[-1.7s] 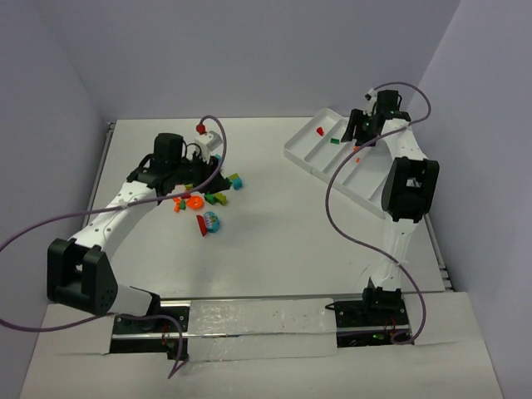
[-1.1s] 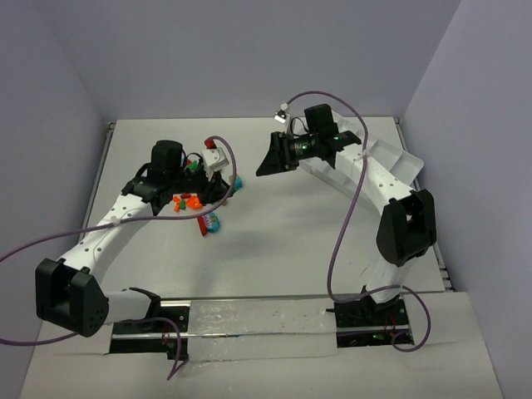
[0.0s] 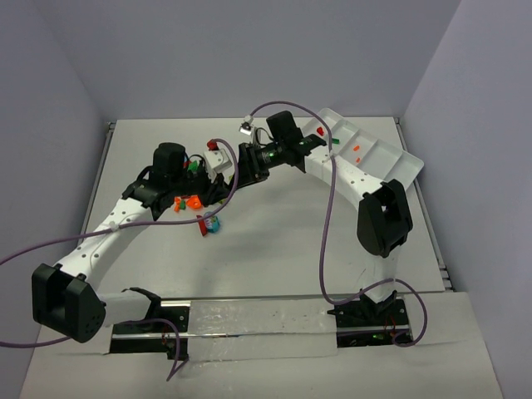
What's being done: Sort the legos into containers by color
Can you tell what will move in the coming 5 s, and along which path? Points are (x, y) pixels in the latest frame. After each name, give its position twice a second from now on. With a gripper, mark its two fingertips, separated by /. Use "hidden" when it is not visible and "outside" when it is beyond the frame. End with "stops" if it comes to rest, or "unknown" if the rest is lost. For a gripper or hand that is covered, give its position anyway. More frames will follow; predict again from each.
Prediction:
robot's left gripper: (231, 189)/(233, 193) (226, 184)/(236, 197) (200, 166)/(221, 178) (183, 162)/(207, 164) (181, 163)/(204, 164) (174, 165)/(198, 166) (154, 175)/(176, 174) (161, 196)/(169, 196) (165, 206)/(176, 205) (169, 212)/(178, 212) (173, 208)/(181, 209)
robot's right gripper: (229, 187)/(234, 187) (230, 191)/(232, 191) (303, 151)/(305, 151) (344, 130)/(347, 130) (346, 127)/(349, 127) (341, 124)/(354, 124) (330, 124)/(347, 124) (299, 125)/(322, 123) (297, 136)/(319, 134) stops

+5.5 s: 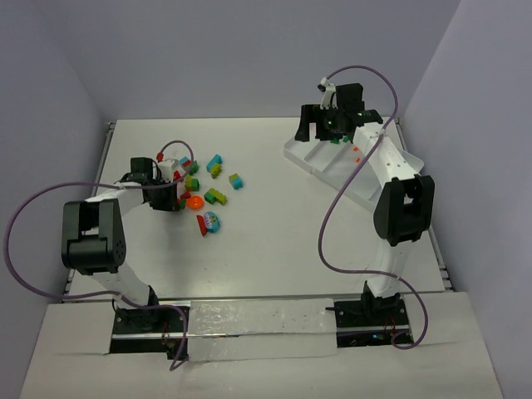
small green lego brick: (182, 204) (180, 203) hidden (226, 186) (228, 186) (229, 186) hidden (320, 145) (332, 139) (334, 136) (328, 142)
robot's left gripper: (175, 208)/(179, 208) (173, 204)/(175, 205) (199, 193)/(201, 193) (219, 192)/(221, 193) (224, 189)/(225, 190) (224, 189)/(226, 190) (216, 183)/(218, 183) (221, 175)/(223, 176) (223, 173)/(225, 174) (224, 172)/(225, 172) (230, 173)/(232, 174)
robot's right gripper: (296, 138)/(318, 137) (287, 142)/(308, 141) (251, 155)/(264, 157) (233, 176)/(243, 176) (227, 187)/(234, 188) (230, 188)/(230, 189) (257, 184)/(258, 184) (324, 141)/(327, 141) (332, 139)/(335, 140) (331, 135)/(342, 137) (321, 135)/(333, 138)

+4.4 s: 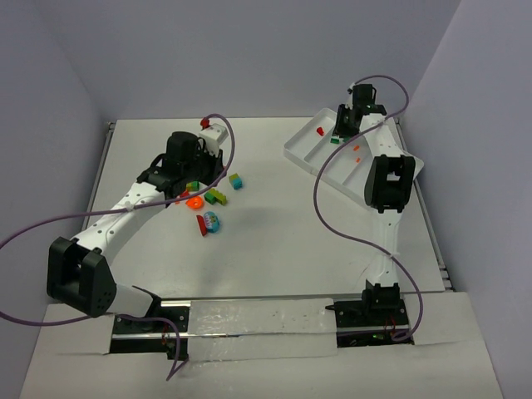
small green lego brick: (335, 135) (329, 141) (325, 145) hidden (325, 145) hidden hidden hidden (325, 145) stops
small oblong orange lego: (224, 169) (230, 173) (236, 183) (240, 196) (240, 196) hidden hidden (267, 181) hidden (359, 141) (361, 149)
robot's left gripper: (224, 172)/(226, 173) (227, 172)/(228, 173) (238, 190)/(239, 191) (240, 199)/(240, 200) (240, 200)/(241, 201) (242, 201)/(242, 203) (241, 202)/(242, 204) (216, 181)/(228, 195) (193, 170)/(213, 178) (188, 171)/(210, 177) (180, 169)/(203, 174)
robot's right gripper: (333, 135)/(340, 136) (327, 134)/(340, 137) (271, 151)/(276, 148) (247, 186)/(250, 182) (241, 200)/(243, 195) (239, 201)/(241, 195) (240, 200)/(240, 199) (283, 171)/(284, 170) (354, 144)/(356, 144) (359, 138)/(361, 138) (357, 134)/(367, 134)

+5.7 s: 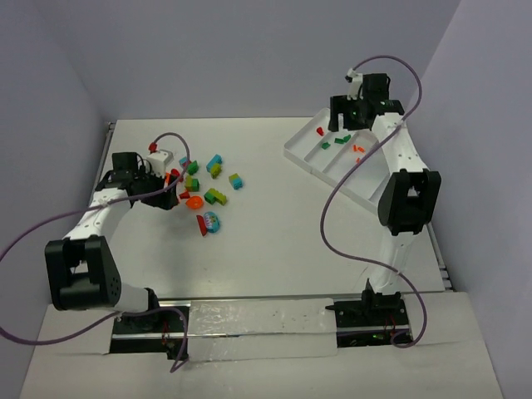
robot's left gripper: (160, 196)/(178, 202) (167, 201)/(176, 206) (169, 193)/(176, 197) (172, 192)/(177, 195) (177, 192)/(182, 195) (178, 192)/(182, 195) (177, 194)/(181, 196) (197, 179)/(200, 180) (209, 185)/(210, 183) (215, 184)/(215, 180) (216, 183)/(216, 179)
robot's right gripper: (329, 128)/(351, 126) (308, 143)/(329, 139) (308, 143)/(329, 140) (308, 143)/(329, 140) (308, 144)/(329, 140) (308, 144)/(329, 140) (304, 144)/(324, 141) (270, 164)/(286, 158) (237, 181)/(250, 171) (214, 187)/(227, 176) (210, 186)/(221, 177)

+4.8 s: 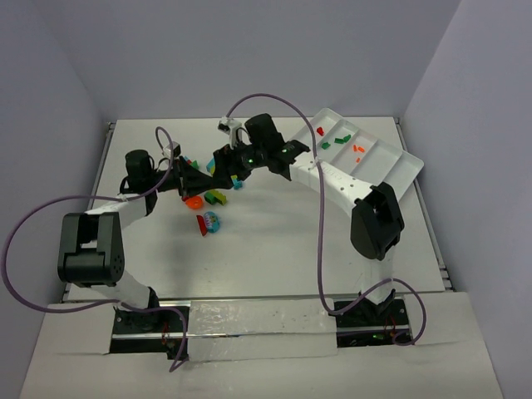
robot's left gripper: (215, 184)/(215, 180) (217, 183)/(216, 179) (216, 188)/(216, 176) (194, 166)/(199, 156) (162, 163)/(180, 161) (156, 177)/(175, 175) (156, 185)/(174, 184) (162, 193)/(174, 192) (173, 190)/(184, 189) (175, 184)/(181, 183) (173, 186)/(180, 186)
robot's right gripper: (210, 186)/(224, 175) (211, 186)/(218, 179) (213, 187)/(216, 183) (249, 174)/(253, 172) (335, 148)/(339, 147) (348, 147)/(353, 147) (344, 150)/(358, 149) (333, 135)/(354, 134) (326, 134)/(348, 133) stops

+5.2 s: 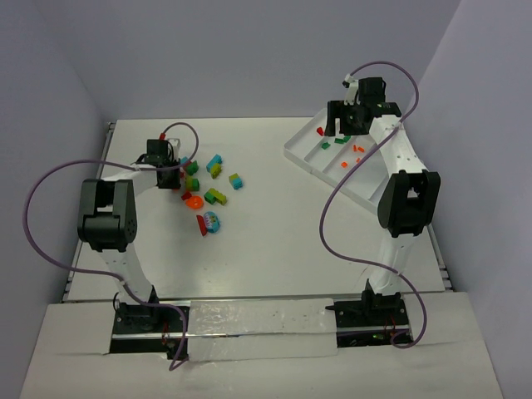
small orange lego brick: hidden (181, 189) (205, 163) (210, 170) (211, 174) hidden hidden hidden hidden hidden (352, 160)
robot's left gripper: (174, 187)/(179, 187) (180, 191)/(183, 191) (205, 155)/(207, 155) (212, 166)/(212, 164) (215, 170)/(214, 167) (216, 170)/(215, 167) (216, 169)/(215, 166) (200, 169)/(200, 153) (189, 163)/(208, 161) (176, 170)/(200, 172) (154, 170)/(176, 169)
robot's right gripper: (326, 134)/(347, 133) (319, 143)/(339, 142) (271, 149)/(285, 139) (228, 166)/(240, 154) (210, 176)/(223, 163) (210, 174)/(218, 167) (211, 173)/(214, 170) (232, 178)/(235, 175) (329, 158)/(333, 157) (345, 157)/(349, 156) (346, 156)/(356, 156)

